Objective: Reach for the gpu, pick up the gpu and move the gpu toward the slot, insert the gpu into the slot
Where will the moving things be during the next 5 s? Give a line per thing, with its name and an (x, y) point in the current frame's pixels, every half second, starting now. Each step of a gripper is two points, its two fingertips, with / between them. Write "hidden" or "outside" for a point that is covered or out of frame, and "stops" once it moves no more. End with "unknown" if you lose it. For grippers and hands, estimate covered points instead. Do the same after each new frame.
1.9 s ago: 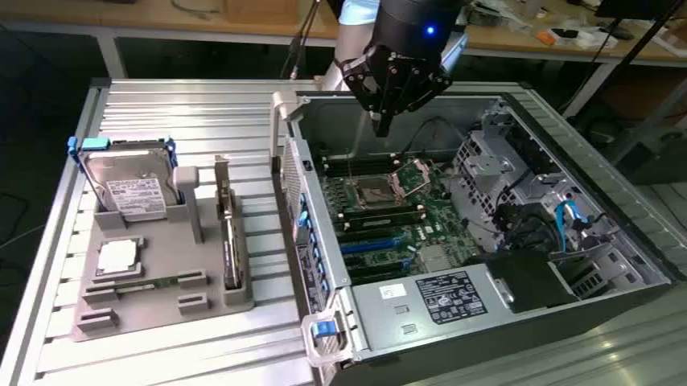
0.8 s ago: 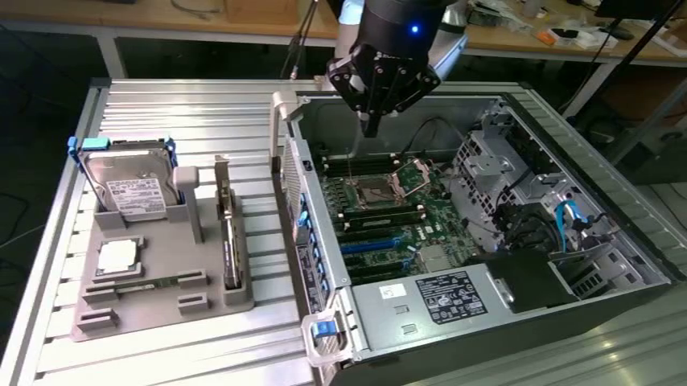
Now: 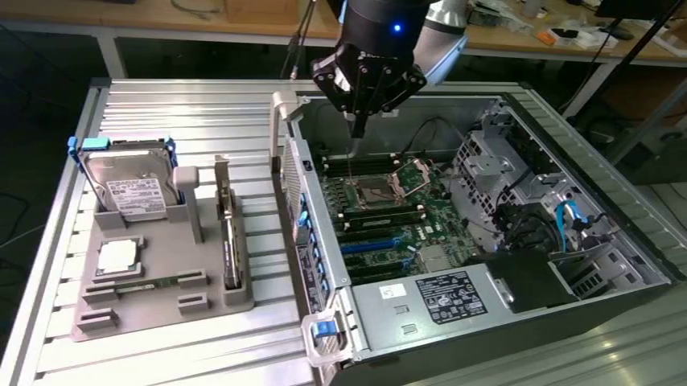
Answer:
black two-finger gripper: (354, 137)/(361, 137) (343, 138)/(350, 138) (332, 139)/(339, 139) (321, 139)/(327, 139) (310, 140)/(316, 140) (298, 140)/(305, 140) (287, 140)/(294, 140) (276, 140)/(283, 140) (265, 141)/(272, 141) (253, 142)/(260, 142) (239, 142)/(246, 142)

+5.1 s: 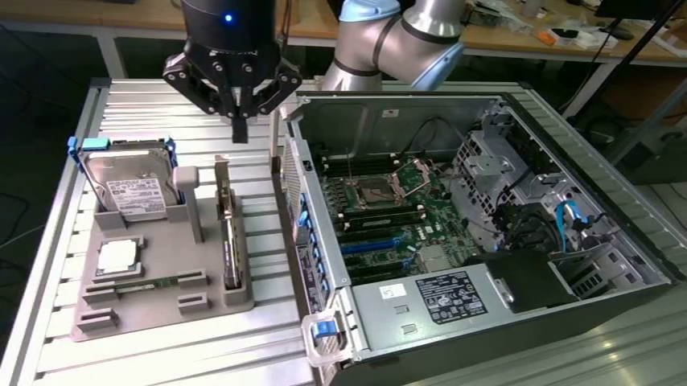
black two-finger gripper: (236, 143)/(244, 143) (226, 143)/(234, 143) (216, 144)/(223, 144) (206, 144)/(213, 144) (197, 145)/(210, 145) (190, 145)/(217, 144) (184, 145)/(224, 144) (183, 146)/(223, 145) (182, 148)/(222, 147) stops

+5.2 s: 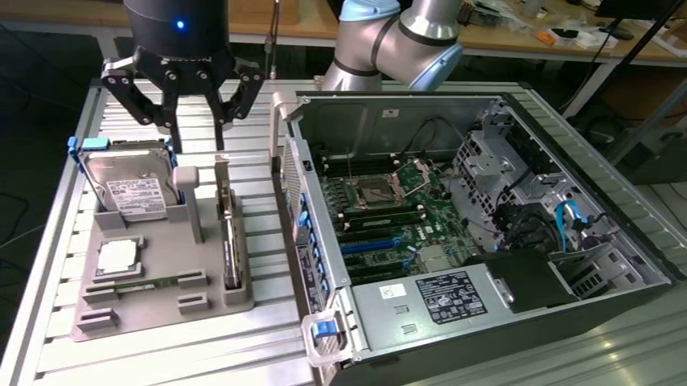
black two-finger gripper: (179, 152)/(220, 150) (180, 159)/(221, 157) (182, 165)/(222, 163) (183, 172)/(222, 170) (184, 177)/(223, 175) (185, 183)/(224, 181) (186, 189)/(224, 187) (187, 194)/(225, 192) (188, 200)/(225, 198) (189, 206)/(225, 204) (193, 211)/(229, 208)

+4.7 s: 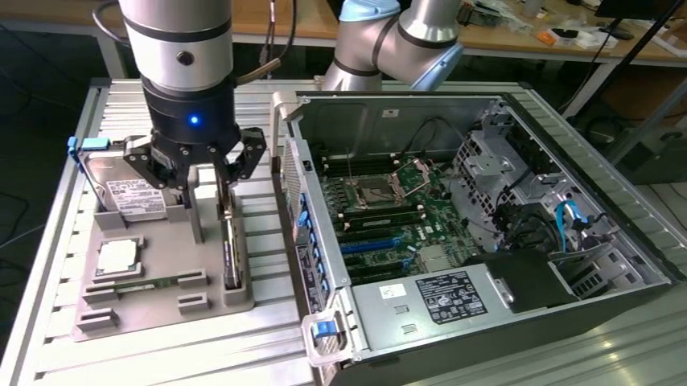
black two-finger gripper: (189, 208)/(225, 206) (195, 213)/(232, 210) (201, 218)/(237, 214) (205, 223)/(241, 218) (207, 227)/(242, 222) (208, 231)/(243, 227) (210, 236)/(244, 231) (210, 240)/(245, 236) (212, 244)/(245, 239) stops

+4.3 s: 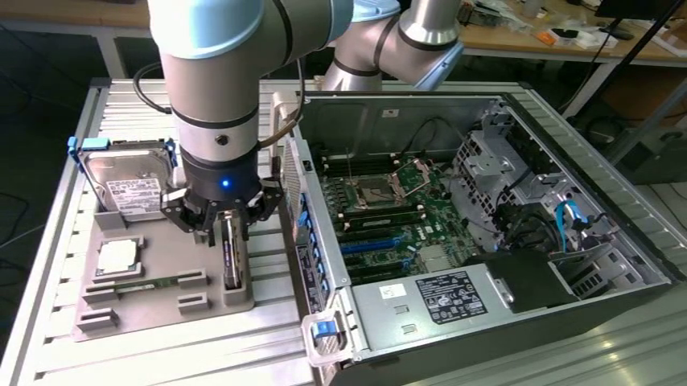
graphics card: (229, 236) (229, 236) (229, 236) (229, 236) (230, 236) (229, 234) (229, 231) (229, 229) (228, 226) (228, 222) (227, 217)
black two-finger gripper: (213, 246)/(246, 241) (215, 246)/(244, 242) (217, 246)/(242, 242) (220, 246)/(240, 243) (222, 246)/(238, 243) (222, 242)/(238, 240) (221, 239)/(238, 237) (220, 236)/(237, 234) (220, 232)/(237, 230) (219, 228)/(236, 226) (218, 223)/(236, 221)

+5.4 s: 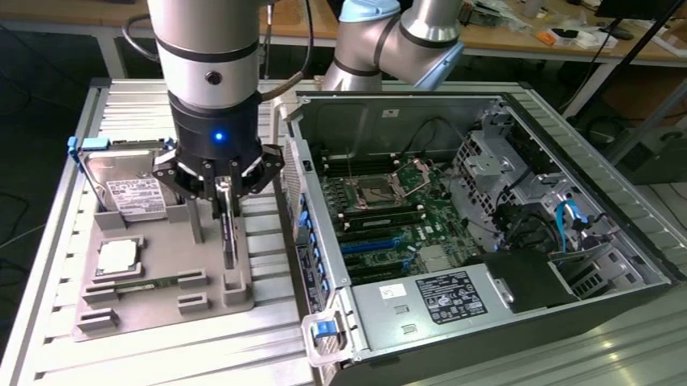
graphics card: (227, 212) (226, 204) (225, 195) (224, 187) (224, 178) (224, 172) (226, 167) (227, 162) (229, 156) (235, 153) (243, 152)
black two-finger gripper: (218, 219)/(236, 217) (217, 209)/(235, 207) (215, 200)/(235, 198) (214, 190)/(234, 188) (213, 181)/(233, 179) (213, 174)/(234, 172) (215, 169)/(236, 167) (216, 164)/(237, 162) (217, 159)/(239, 156) (223, 156)/(244, 154) (230, 155)/(252, 152)

